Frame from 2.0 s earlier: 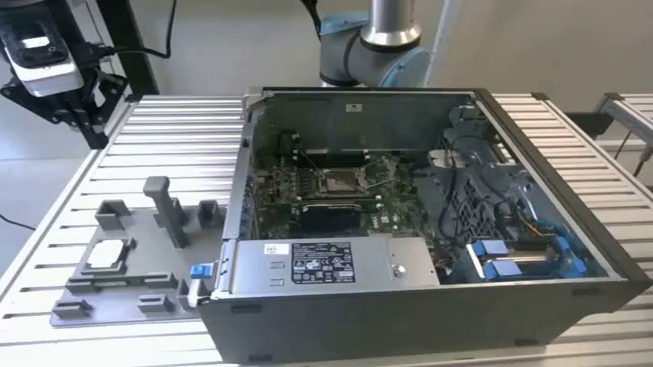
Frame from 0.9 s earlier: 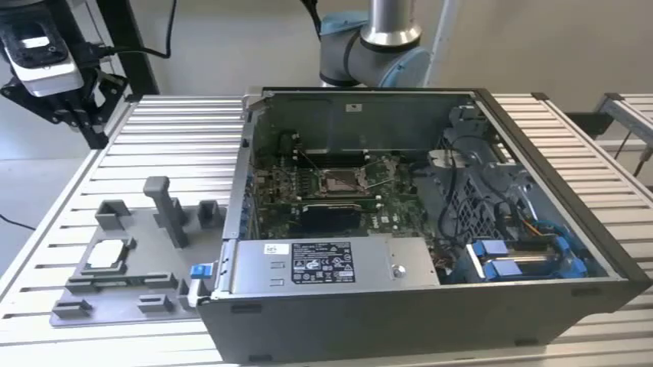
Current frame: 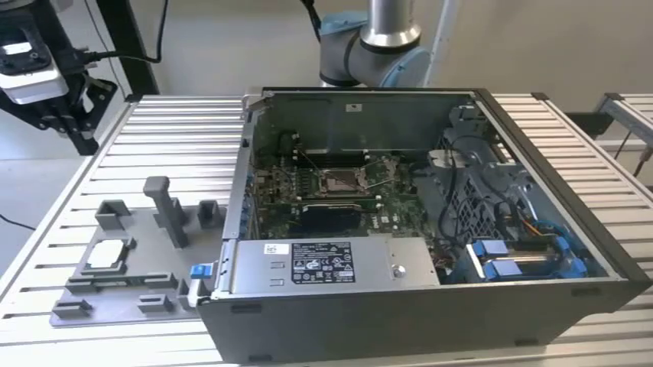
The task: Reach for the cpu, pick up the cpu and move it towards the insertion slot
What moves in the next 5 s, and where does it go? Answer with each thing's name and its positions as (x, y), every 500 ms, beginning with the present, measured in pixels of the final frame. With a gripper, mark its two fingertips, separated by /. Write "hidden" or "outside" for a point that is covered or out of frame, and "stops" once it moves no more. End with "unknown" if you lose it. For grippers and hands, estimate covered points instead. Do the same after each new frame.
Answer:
gripper: (85, 148)/(85, 148) (73, 155)/(73, 155) (68, 157)/(68, 157) (61, 158)/(61, 158) (61, 158)/(61, 158) (94, 151)/(17, 150) (94, 150)/(17, 150) (94, 150)/(17, 150) (94, 152)/(17, 152) (95, 156)/(19, 156) (96, 160)/(21, 160)

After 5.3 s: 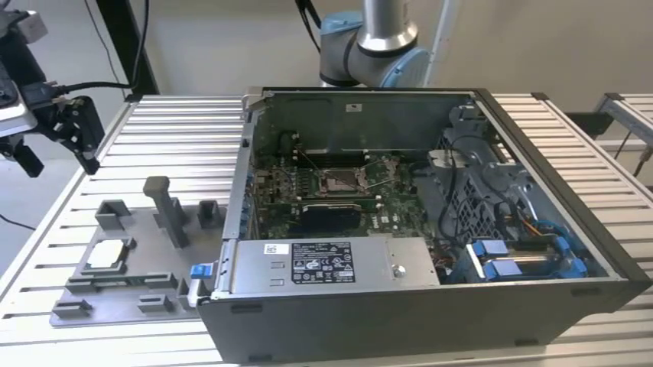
gripper: (96, 162)/(22, 163) (98, 165)/(24, 166) (100, 170)/(27, 170) (101, 173)/(30, 174) (104, 177)/(33, 178) (105, 180)/(35, 181) (106, 182)/(37, 183) (108, 186)/(40, 187) (110, 190)/(43, 192) (112, 195)/(46, 196) (114, 200)/(48, 201)

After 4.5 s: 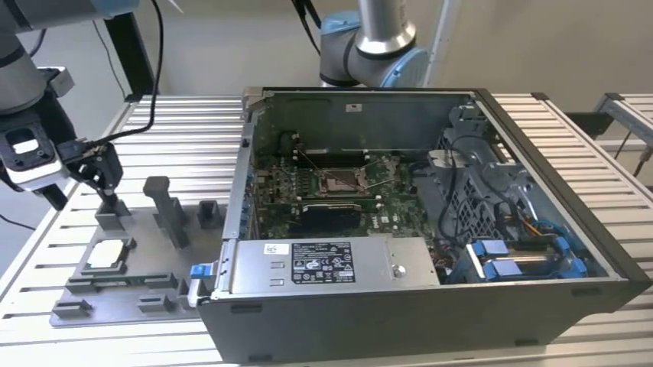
gripper: (112, 195)/(46, 196) (114, 200)/(48, 201) (115, 208)/(50, 209) (116, 213)/(51, 216) (118, 217)/(53, 220) (119, 222)/(56, 224) (121, 225)/(58, 228) (121, 229)/(59, 232) (122, 233)/(59, 236) (122, 236)/(60, 239) (123, 238)/(61, 241)

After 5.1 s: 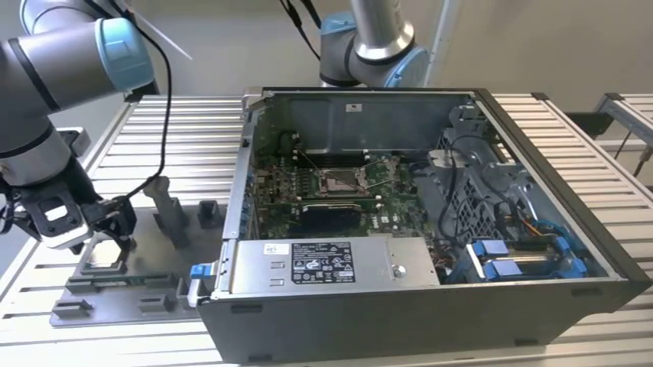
gripper: (123, 238)/(62, 241) (124, 240)/(63, 243) (125, 241)/(64, 244) (125, 242)/(64, 245) (125, 243)/(65, 246) (125, 243)/(65, 246) (125, 243)/(65, 247) (125, 244)/(65, 246) (126, 244)/(66, 246) (126, 244)/(66, 246) (100, 249)/(100, 249)

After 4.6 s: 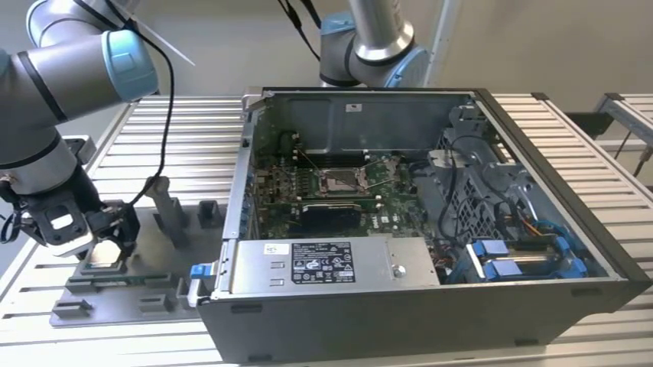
silver square CPU chip: (106, 253) (106, 252) (105, 251) (105, 251) (104, 250) (101, 246) (96, 241) (92, 236) (87, 230) (83, 224) (78, 219)
gripper: (126, 244)/(66, 246) (100, 249)/(100, 249) (100, 249)/(100, 249) (99, 249)/(99, 249) (98, 247)/(98, 247) (95, 243)/(95, 243) (92, 238)/(92, 238) (89, 233)/(89, 233) (86, 228)/(86, 228) (82, 223)/(82, 223) (78, 217)/(78, 217)

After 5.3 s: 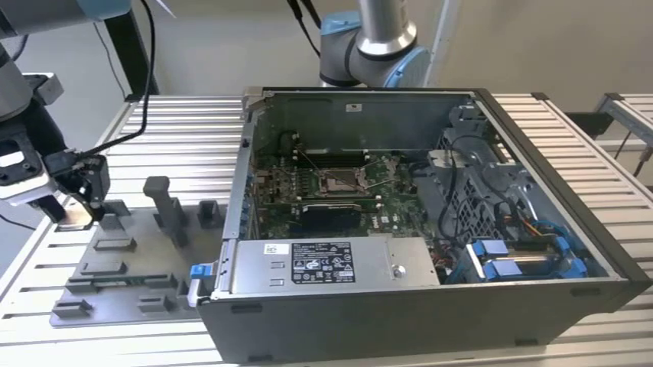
silver square CPU chip: (75, 215) (70, 209) (65, 203) (60, 197) (55, 191) (49, 183) (43, 175) (36, 167) (30, 159) (24, 153) (22, 150)
gripper: (75, 213)/(75, 213) (71, 207)/(71, 207) (67, 201)/(67, 201) (63, 194)/(63, 194) (58, 188)/(58, 188) (53, 180)/(53, 180) (47, 171)/(47, 171) (42, 163)/(42, 163) (37, 156)/(37, 156) (34, 151)/(34, 151) (31, 146)/(31, 146)

